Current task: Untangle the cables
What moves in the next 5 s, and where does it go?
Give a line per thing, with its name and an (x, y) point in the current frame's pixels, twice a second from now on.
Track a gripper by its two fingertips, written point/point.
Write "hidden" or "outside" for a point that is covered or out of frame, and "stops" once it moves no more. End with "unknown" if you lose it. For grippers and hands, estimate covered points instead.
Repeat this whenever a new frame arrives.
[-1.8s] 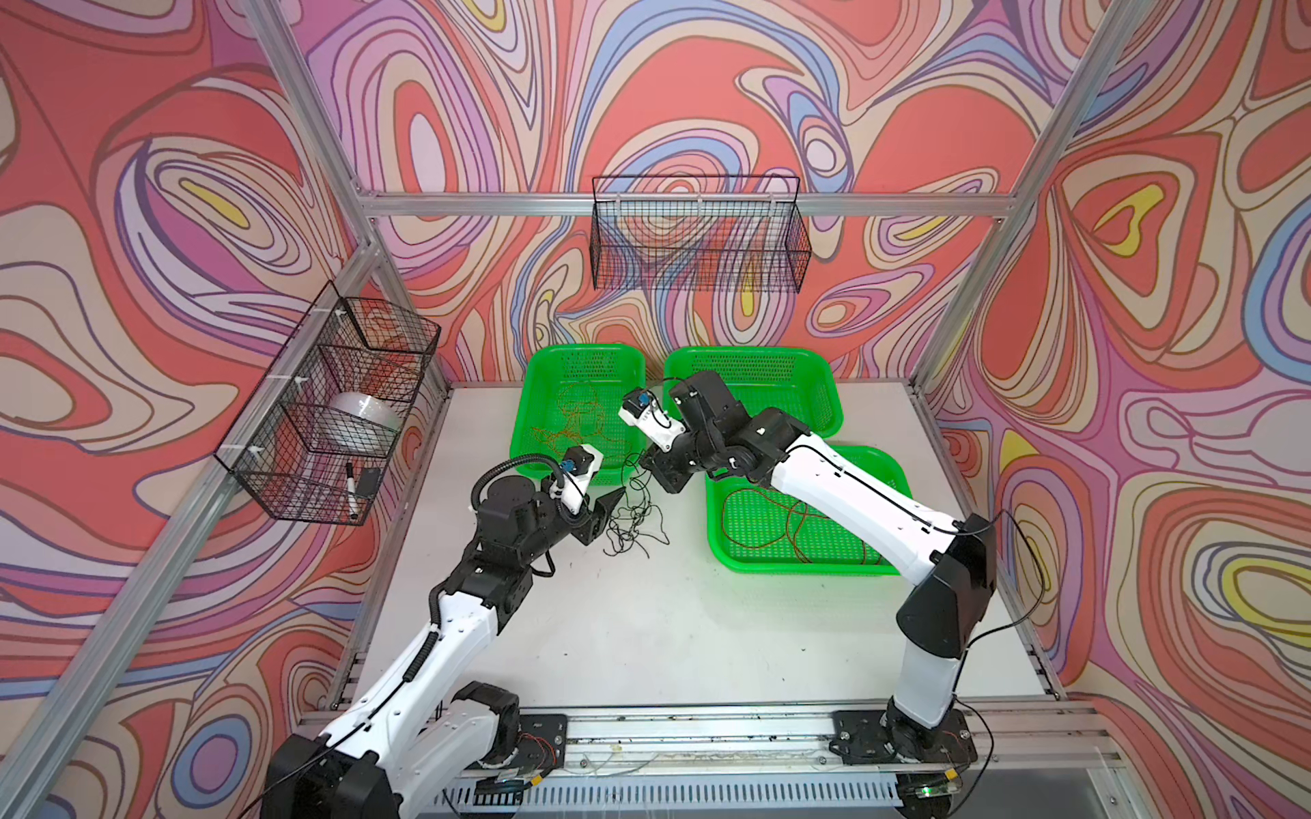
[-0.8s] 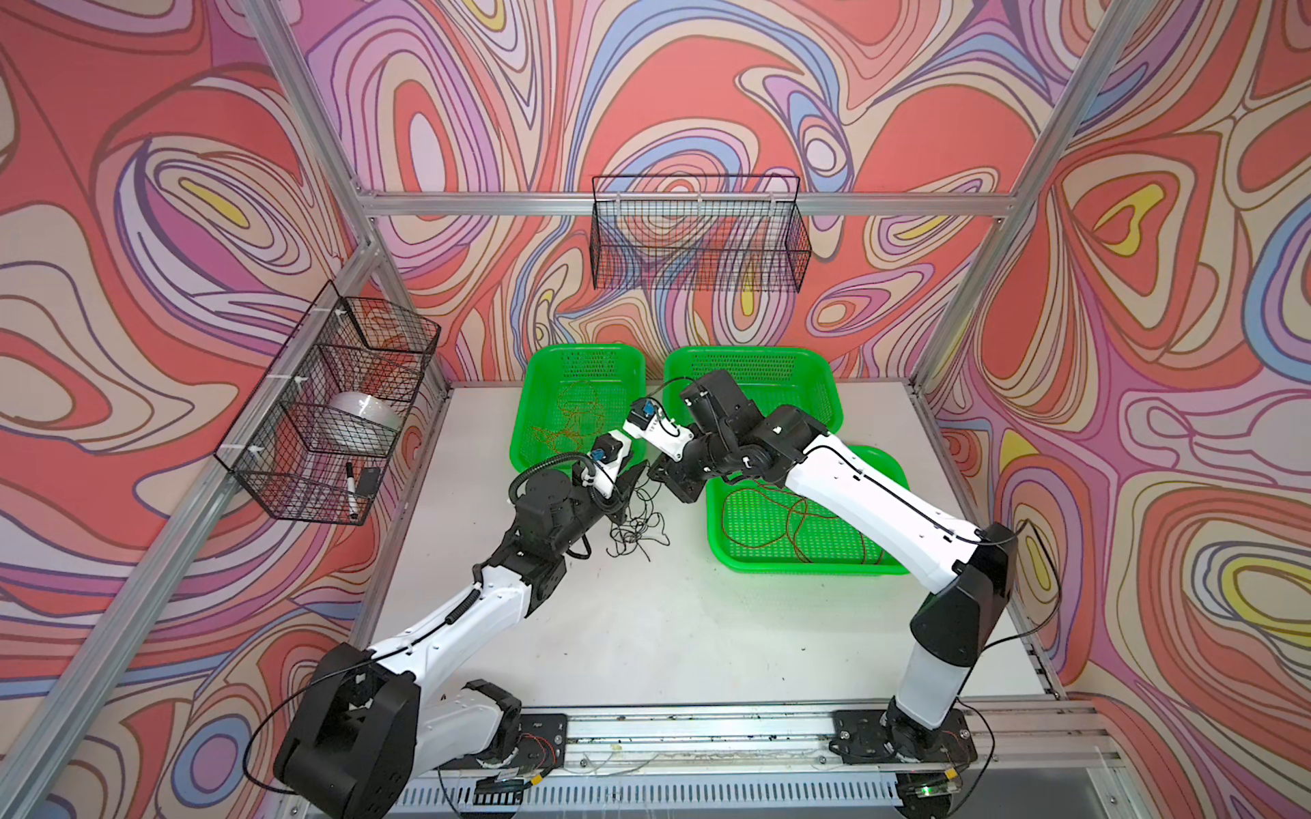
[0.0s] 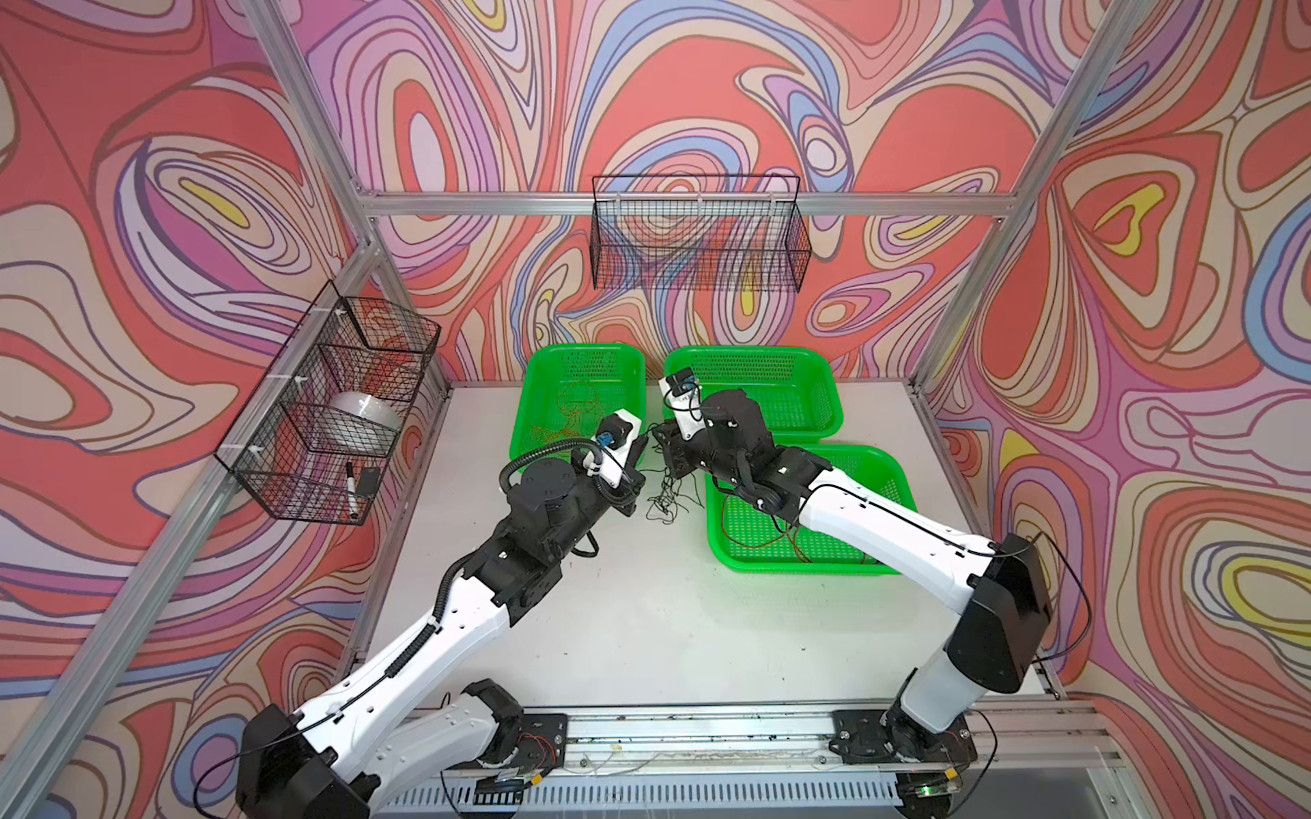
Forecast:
thin black cable: (664, 493) (655, 475) (653, 475) (649, 483) (646, 480) (637, 485) (639, 485) (630, 480) (623, 508) (636, 532) (651, 541)
thin black cable: (666, 500) (664, 485) (660, 493) (653, 516) (655, 521) (649, 532) (649, 534) (658, 532) (668, 528) (675, 529) (679, 533)
thin black cable: (664, 504) (664, 487) (658, 498) (651, 522) (655, 526) (651, 535) (651, 539) (658, 538) (668, 532) (676, 533) (681, 536)
robot's left gripper: (645, 438)/(646, 439) (636, 416)/(638, 417) (630, 409)/(632, 410) (634, 364)/(635, 365) (619, 346)/(620, 347) (622, 363)/(624, 364) (625, 364)/(627, 365) (609, 388)/(610, 389) (571, 467)/(574, 468) (566, 488)/(604, 502) (651, 498)/(676, 527)
robot's right gripper: (654, 430)/(663, 425) (656, 453)/(667, 449) (654, 466)/(663, 461) (653, 505)/(657, 503) (660, 520)/(668, 515) (654, 501)/(669, 486) (627, 504)/(639, 490) (652, 497)/(652, 497) (670, 482)/(670, 482) stops

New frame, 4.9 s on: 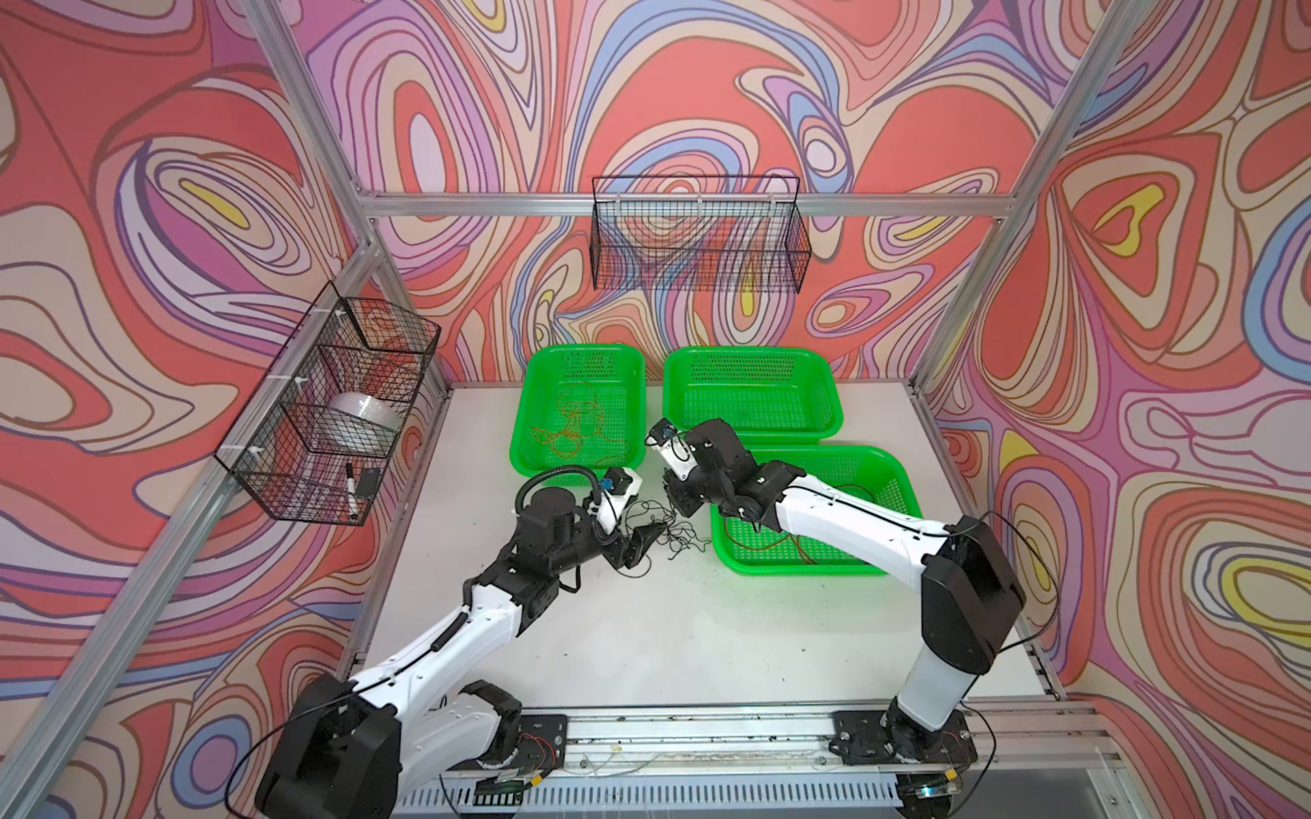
thin black cable: (651, 541) (651, 542) (650, 546) (654, 533) (656, 505) (661, 490) (669, 483) (672, 484) (685, 447) (704, 401) (723, 400)
robot's left gripper: (639, 497)/(665, 525) (672, 497)/(686, 511) (667, 495)/(668, 497) (672, 463)/(673, 465) (674, 422)/(675, 423) (687, 401)/(688, 403) (703, 396)/(704, 398) (709, 394)/(710, 396) (671, 387)/(697, 414) (595, 419)/(648, 441) (619, 489)/(654, 503)
robot's right gripper: (666, 477)/(666, 477) (664, 474)/(664, 474) (658, 472)/(668, 465) (655, 496)/(658, 494) (667, 479)/(685, 467) (662, 472)/(678, 451) (644, 473)/(655, 452) (660, 471)/(666, 462) (682, 404)/(682, 404) (711, 342)/(711, 342) (736, 361)/(736, 361)

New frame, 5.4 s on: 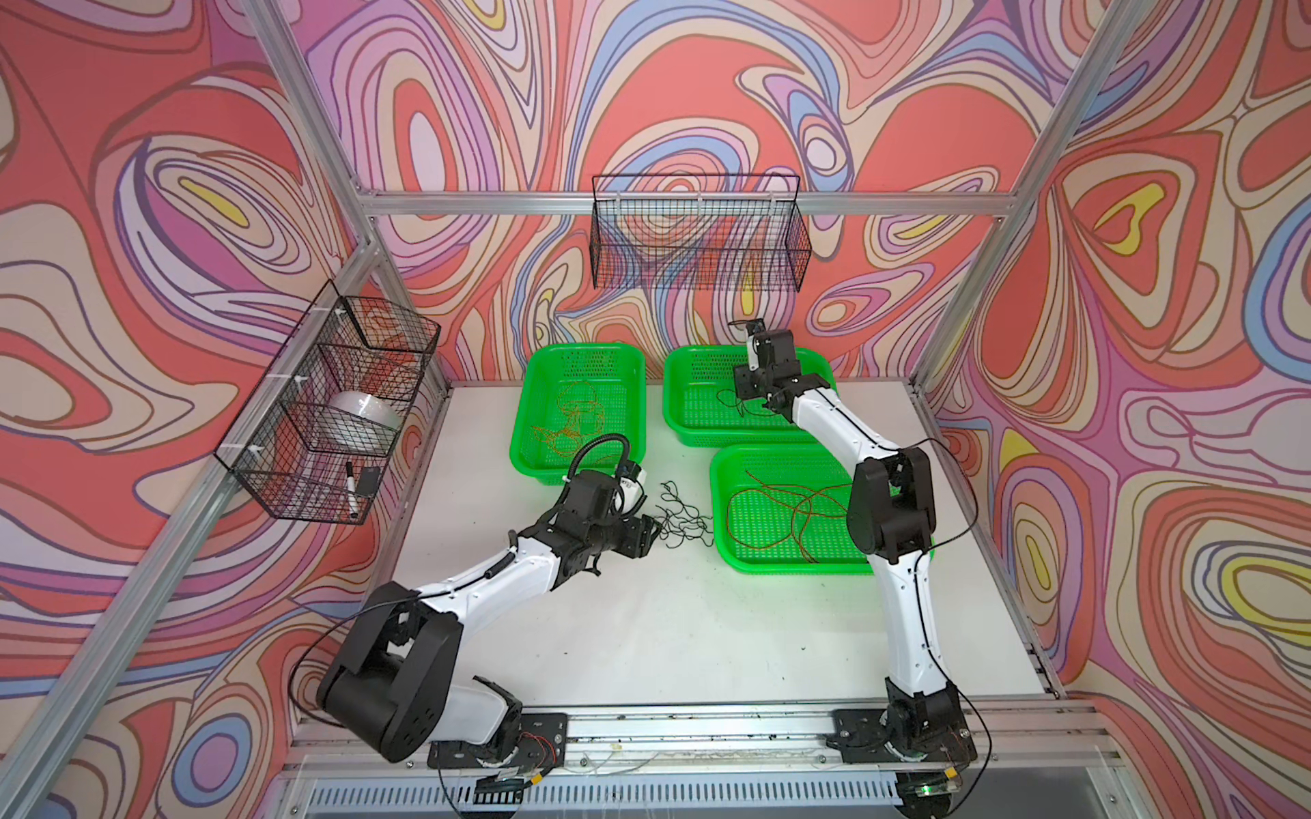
thin black cable: (682, 516) (682, 516) (682, 516) (670, 512) (663, 503) (662, 502) (661, 514) (666, 504) (660, 487) (648, 480) (636, 472)
thin black cable: (682, 524) (682, 524) (682, 524) (670, 522) (664, 510) (663, 509) (659, 527) (664, 512) (658, 538) stops
robot's left gripper: (634, 519)/(660, 528) (644, 525)/(663, 528) (656, 519)/(663, 520) (663, 491)/(664, 491) (654, 467)/(655, 467) (653, 470)/(654, 471) (665, 474)/(666, 474) (670, 445)/(671, 445) (664, 423)/(665, 423) (648, 413)/(649, 414) (621, 401)/(622, 402)
robot's right gripper: (737, 376)/(763, 371) (748, 396)/(778, 393) (737, 425)/(765, 419) (688, 469)/(710, 450) (654, 479)/(670, 454) (667, 469)/(687, 445) (653, 487)/(669, 461) (657, 472)/(666, 466) (652, 491)/(659, 487) (649, 495)/(665, 486) (659, 490)/(681, 477)

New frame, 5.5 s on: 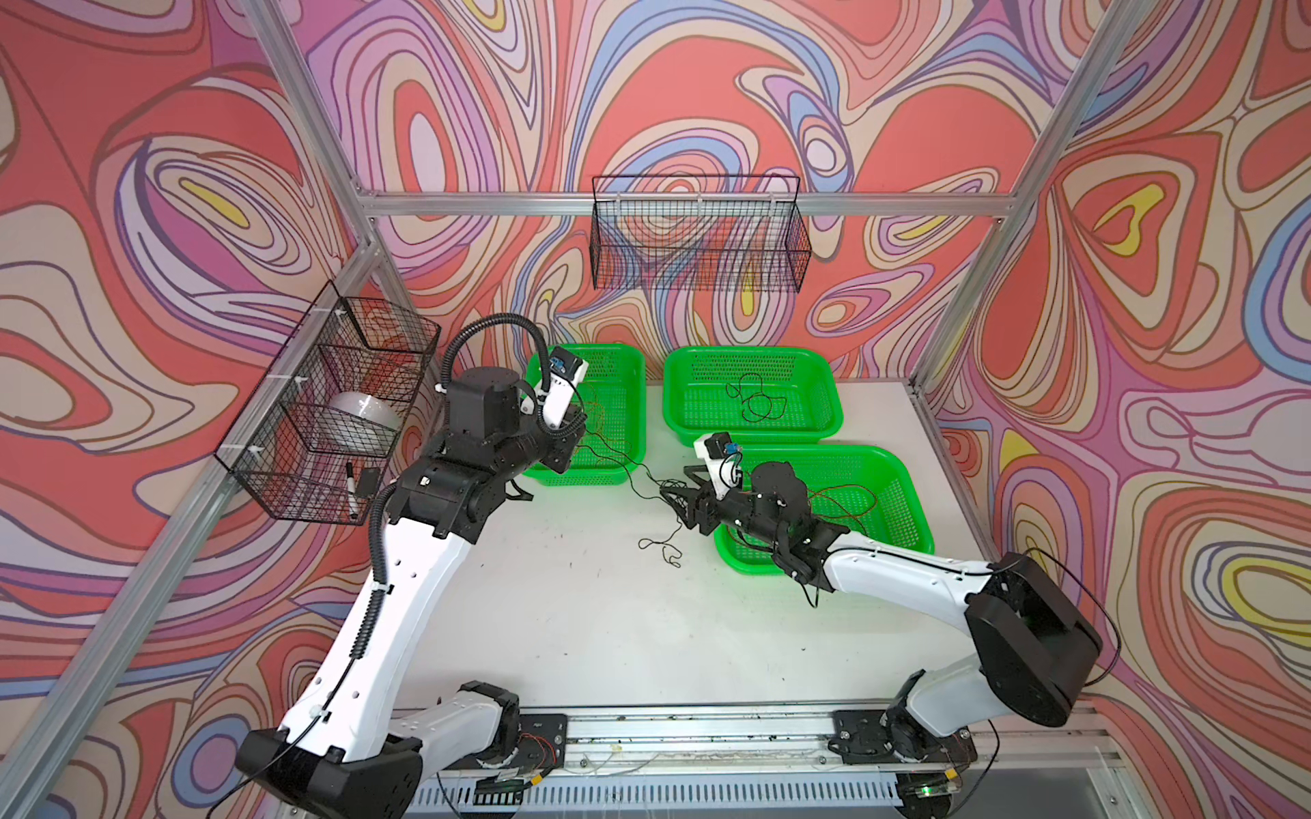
thin black cable: (625, 465) (621, 457) (566, 486) (587, 502) (623, 499) (620, 496) (619, 498) (641, 505) (649, 508) (652, 503) (657, 495)
thin black cable: (666, 532) (662, 502) (572, 512) (582, 527) (622, 531) (621, 528) (623, 528) (652, 520) stops
robot's left gripper: (577, 409)/(578, 410) (551, 411)/(552, 412) (560, 412)/(561, 412) (590, 426)/(591, 427) (617, 437)/(618, 438) (617, 433)/(618, 434) (585, 435)/(592, 439) (551, 462)/(602, 491) (625, 457)/(646, 477) (648, 455)/(652, 459) (677, 449)/(678, 450)
robot's right gripper: (661, 490)/(682, 472) (680, 485)/(705, 472) (689, 479)/(715, 467) (639, 471)/(659, 449) (619, 489)/(632, 472) (625, 485)/(632, 476) (641, 472)/(641, 472) (646, 449)/(646, 449) (653, 466)/(653, 466) (654, 464)/(654, 464) (655, 459)/(662, 453)

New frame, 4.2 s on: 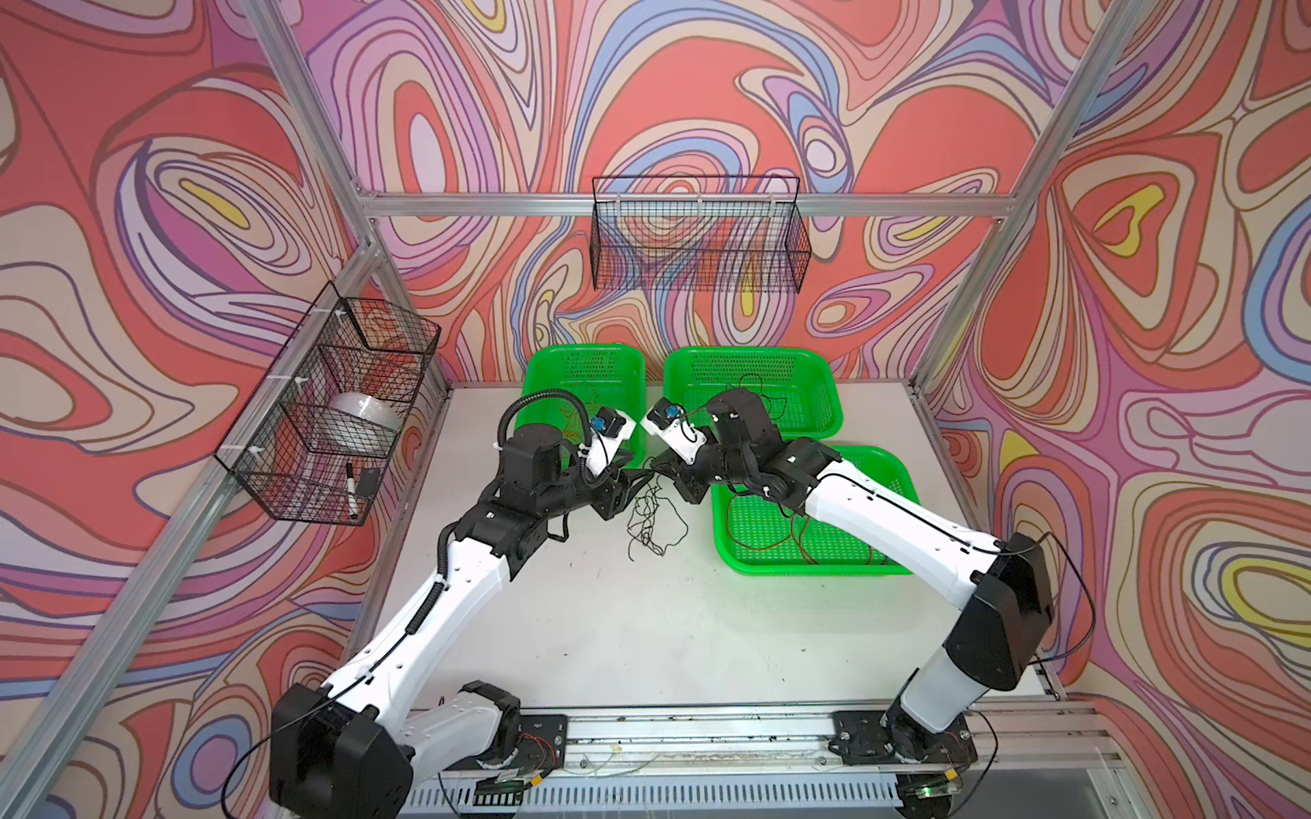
thin black cable: (651, 508) (653, 499) (665, 493) (664, 494) (654, 506) (660, 493) (662, 450) (643, 471) (652, 433) (662, 393) (671, 343)
thin black cable: (655, 526) (654, 517) (656, 522) (654, 537) (656, 553) (658, 553) (666, 528) (666, 567) stops
robot's left gripper: (634, 455)/(653, 473) (654, 451)/(655, 452) (679, 438)/(680, 439) (664, 401)/(665, 402) (663, 396)/(664, 397) (668, 391)/(669, 392) (618, 380)/(640, 391) (594, 443)/(636, 460) (611, 475)/(649, 502) (614, 466)/(650, 488) (604, 477)/(646, 499)
robot's right gripper: (653, 466)/(653, 466) (654, 459)/(654, 459) (664, 462)/(669, 459) (671, 495)/(683, 488) (681, 488)/(698, 466) (647, 525)/(656, 510) (656, 479)/(656, 479) (653, 454)/(653, 454) (652, 424)/(652, 424) (682, 304)/(682, 304) (711, 239)/(711, 239)

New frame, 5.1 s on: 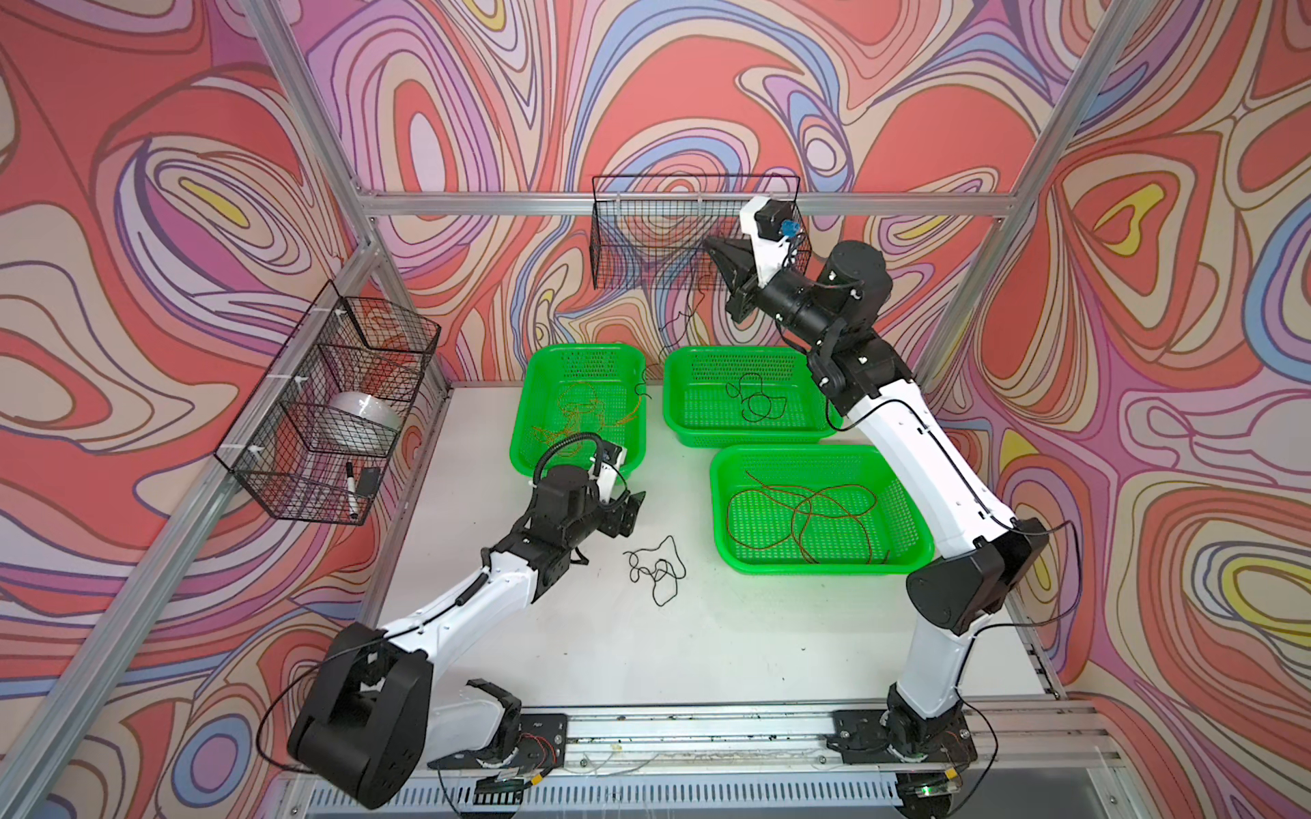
thin black cable: (674, 330) (665, 353) (661, 357) (660, 344) (686, 301) (735, 297) (741, 338) (759, 359) (780, 348) (837, 363) (780, 356)
robot's left gripper: (603, 475)/(643, 494) (593, 436)/(624, 444) (608, 420)/(637, 427) (624, 428)/(652, 439) (640, 421)/(642, 422) (608, 424)/(614, 426) (584, 398)/(624, 406) (577, 399)/(620, 412) (592, 404)/(634, 419) (600, 408)/(641, 424) (604, 418)/(642, 433)
robot's right gripper: (704, 243)/(704, 243) (684, 265)/(684, 265) (682, 257)/(682, 257) (682, 250)/(682, 250) (702, 218)/(702, 218) (779, 179)/(779, 179) (764, 244)/(764, 244) (770, 252)/(770, 252) (834, 209)/(834, 209) (851, 214)/(851, 214) (834, 258)/(834, 258)

